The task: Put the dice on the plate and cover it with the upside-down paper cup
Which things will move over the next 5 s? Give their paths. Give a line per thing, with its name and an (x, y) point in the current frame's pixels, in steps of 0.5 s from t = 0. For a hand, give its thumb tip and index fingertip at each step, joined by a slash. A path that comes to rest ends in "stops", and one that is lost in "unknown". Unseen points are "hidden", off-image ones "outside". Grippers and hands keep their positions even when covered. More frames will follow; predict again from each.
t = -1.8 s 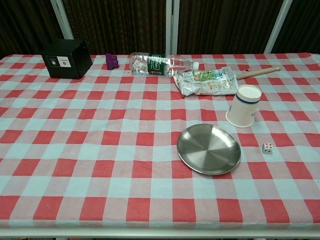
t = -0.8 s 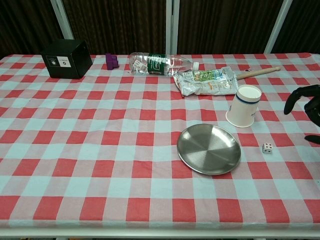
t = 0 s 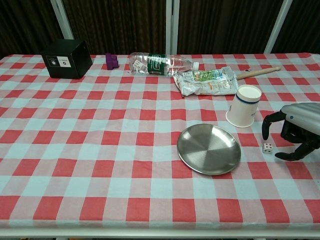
small white die: (267, 148) (267, 148) (253, 137) (228, 141) (208, 148) (204, 149) (204, 149) (204, 149) (204, 149) hidden hidden
white paper cup with blue stripe: (243, 107) (243, 107) (243, 107) (243, 107) (243, 107) (243, 107) (243, 107) (243, 106) (238, 102) (217, 126) (207, 139)
five-fingered robot hand: (275, 155)/(265, 139) (270, 155)/(262, 142) (255, 141)/(248, 131) (230, 145)/(223, 137) (223, 132)/(219, 122) (244, 111)/(238, 93) (264, 102)/(254, 74) (253, 105)/(245, 83) (247, 100)/(239, 81) (229, 127)/(213, 106) (219, 140)/(201, 119)

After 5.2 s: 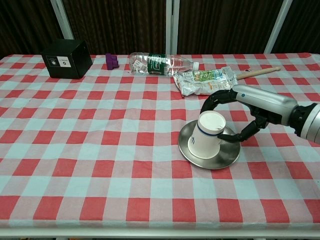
white paper cup with blue stripe: (207, 136) (207, 135) (210, 124) (209, 134) (208, 133) (207, 136) (210, 131) (209, 131) (208, 136) (206, 140) (211, 136)
round steel plate: (210, 144) (207, 145) (207, 145) (204, 151) (206, 148) (206, 148) (206, 148) (206, 148) (207, 145) (206, 149) (206, 149)
five-fingered robot hand: (218, 136)/(201, 116) (219, 136)/(201, 115) (222, 125)/(206, 104) (221, 134)/(203, 115) (220, 133)/(203, 113) (219, 136)/(201, 116) (221, 132)/(205, 112) (220, 132)/(204, 112) (219, 136)/(202, 116) (219, 141)/(201, 120) (267, 107)/(248, 71)

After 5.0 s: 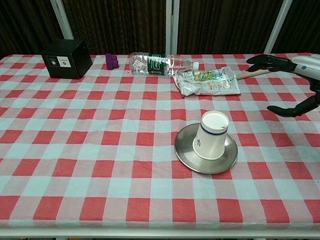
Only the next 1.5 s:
white paper cup with blue stripe: (211, 136) (211, 137) (222, 122) (239, 97)
five-fingered robot hand: (267, 107)/(248, 71) (244, 131)/(225, 100) (232, 125)/(220, 99) (250, 101)/(239, 74)

